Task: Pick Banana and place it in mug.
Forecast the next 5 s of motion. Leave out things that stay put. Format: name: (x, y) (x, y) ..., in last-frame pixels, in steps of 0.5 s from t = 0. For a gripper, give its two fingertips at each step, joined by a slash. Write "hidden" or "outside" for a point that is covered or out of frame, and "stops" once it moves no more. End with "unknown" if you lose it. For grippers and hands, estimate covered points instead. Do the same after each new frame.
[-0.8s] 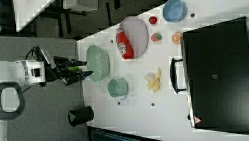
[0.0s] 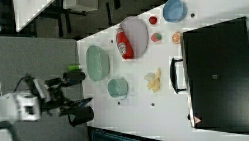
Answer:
peeled yellow toy banana: (154, 81) (154, 81) (154, 81) (154, 82) (153, 82) (139, 82) (117, 82) (100, 84) (96, 94) (100, 94) (106, 92)
black robot gripper: (80, 81)/(93, 99) (125, 85)/(135, 97) (140, 85)/(149, 94) (144, 84)/(150, 89) (148, 82)/(152, 84) (135, 82)/(138, 83) (113, 81)/(117, 83) (97, 84)/(100, 85) (93, 93)/(95, 94) (97, 92)/(100, 94) (100, 90)/(104, 93)

